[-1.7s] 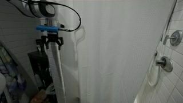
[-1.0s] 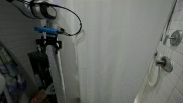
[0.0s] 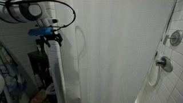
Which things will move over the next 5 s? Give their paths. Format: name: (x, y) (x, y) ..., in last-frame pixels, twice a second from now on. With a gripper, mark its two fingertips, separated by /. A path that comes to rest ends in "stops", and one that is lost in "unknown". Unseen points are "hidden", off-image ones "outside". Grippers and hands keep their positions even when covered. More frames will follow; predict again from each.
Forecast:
white shower curtain: (110, 47) (110, 47) (111, 47) (114, 48) (118, 48) (123, 48) (128, 48) (132, 47) (130, 47) (123, 48) (121, 48)
gripper: (60, 47)/(50, 47) (64, 36)/(55, 38) (69, 34)/(63, 36) (70, 39)/(69, 39) (80, 40)/(80, 40) (92, 40)/(92, 40) (110, 39)/(110, 39) (121, 38)/(121, 38) (119, 43)/(116, 43) (86, 49)/(82, 48) (69, 51)/(69, 51)

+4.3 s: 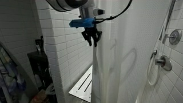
white shower curtain: (125, 47) (120, 48) (123, 48) (126, 48) (124, 48) (122, 48) (124, 48) (127, 48) (131, 48) (135, 48) (145, 50)
gripper: (97, 47)/(92, 46) (70, 51)/(70, 51) (74, 49)/(73, 49) (79, 50)/(78, 50) (87, 37)/(80, 38) (92, 34)/(83, 36) (94, 29)/(85, 32) (106, 25)/(102, 27) (119, 25)/(119, 25) (145, 25)/(145, 25) (166, 25)/(166, 25)

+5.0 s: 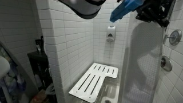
white shower curtain: (145, 50) (156, 52) (160, 52) (159, 51) (156, 51) (152, 50) (150, 49) (150, 49) (152, 49) stops
gripper: (166, 25)/(166, 25) outside outside outside (182, 29)/(182, 29) outside/(171, 43) (150, 49)/(133, 49) (116, 50)/(105, 49) (93, 48)/(83, 49) (80, 45)/(71, 48) (68, 45)/(58, 49)

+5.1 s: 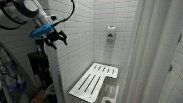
gripper: (67, 45)/(57, 49) (63, 45)/(54, 49) (57, 47)/(46, 51) (43, 45)/(31, 50) (31, 48)/(18, 55) (33, 48)/(19, 55) (27, 43)/(15, 50) (14, 42)/(4, 48) (7, 42)/outside (1, 42)/outside outside

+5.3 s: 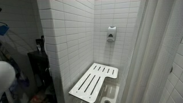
colorful patterned towel: (9, 75) (9, 75) (9, 75) (9, 75) (10, 75) (11, 72) (12, 69) (14, 65) (15, 62) (21, 62) (29, 69)
gripper: outside outside outside outside outside outside outside outside outside (3, 3)/(2, 4) (20, 21)/(18, 22)

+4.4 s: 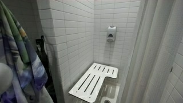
colorful patterned towel: (19, 61) (27, 68) (36, 75) (43, 76) (51, 77) (57, 78) (56, 80) (59, 79) (65, 78) (70, 76) (76, 75)
gripper: (0, 0)/outside (16, 18)/(15, 18) (34, 32)/(32, 32) (46, 38)/(45, 38) (54, 40)/(53, 40) (56, 42)/(54, 42) (52, 47)/(51, 47) (58, 45)/(57, 46) (68, 42)/(67, 42) (76, 37)/(76, 37) (79, 39)/(78, 39)

